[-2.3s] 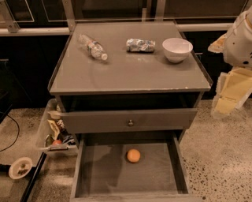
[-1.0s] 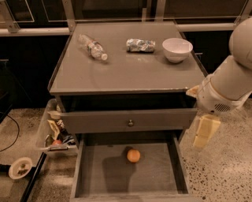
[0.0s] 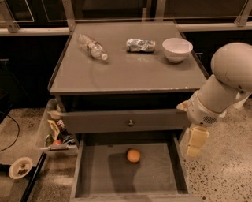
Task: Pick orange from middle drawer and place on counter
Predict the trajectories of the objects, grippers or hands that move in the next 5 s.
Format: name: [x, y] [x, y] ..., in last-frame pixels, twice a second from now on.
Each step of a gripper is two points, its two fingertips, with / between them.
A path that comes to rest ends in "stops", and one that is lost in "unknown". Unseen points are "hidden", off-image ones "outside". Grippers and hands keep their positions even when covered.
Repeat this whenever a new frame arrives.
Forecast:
orange: [133, 155] [133, 155] [133, 155] [133, 155] [133, 155] [133, 155] [133, 155] [133, 155] [133, 155] [133, 155] [132, 161]
robot gripper: [177, 107]/[191, 156] [170, 119]/[180, 167] [162, 131]/[170, 178] [157, 139]/[162, 186] [154, 140]/[159, 186] [150, 138]/[152, 181] [145, 138]/[146, 178] [140, 140]/[140, 176] [136, 142]/[136, 175] [132, 145]/[132, 174] [128, 152]/[128, 168]

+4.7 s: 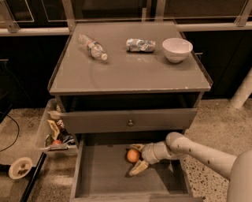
orange: [133, 155] [132, 161] [132, 161] [132, 161] [137, 159] [146, 155] [158, 148] [167, 139] [171, 132] [178, 114] [182, 96]
robot gripper: [130, 146]/[131, 174] [128, 152]/[128, 168] [128, 153]/[128, 167] [128, 153]/[128, 167] [132, 151]/[133, 165] [141, 146]/[142, 161] [153, 138]/[154, 155] [161, 129]/[163, 145] [165, 122]/[167, 139] [171, 102]/[173, 123] [174, 84]/[177, 107]

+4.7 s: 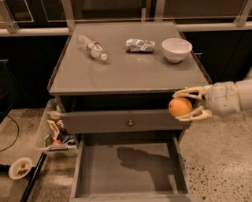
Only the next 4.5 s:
orange: [180, 108] [182, 90] [184, 84] [171, 73] [156, 62] [142, 57] [138, 62] [136, 65] stops
robot gripper: [173, 96]/[176, 118] [174, 78]/[177, 101] [176, 71]/[179, 95] [164, 60]/[166, 83] [149, 50]/[151, 71] [137, 45]/[137, 64] [133, 51]/[132, 68] [131, 54]/[131, 71] stops

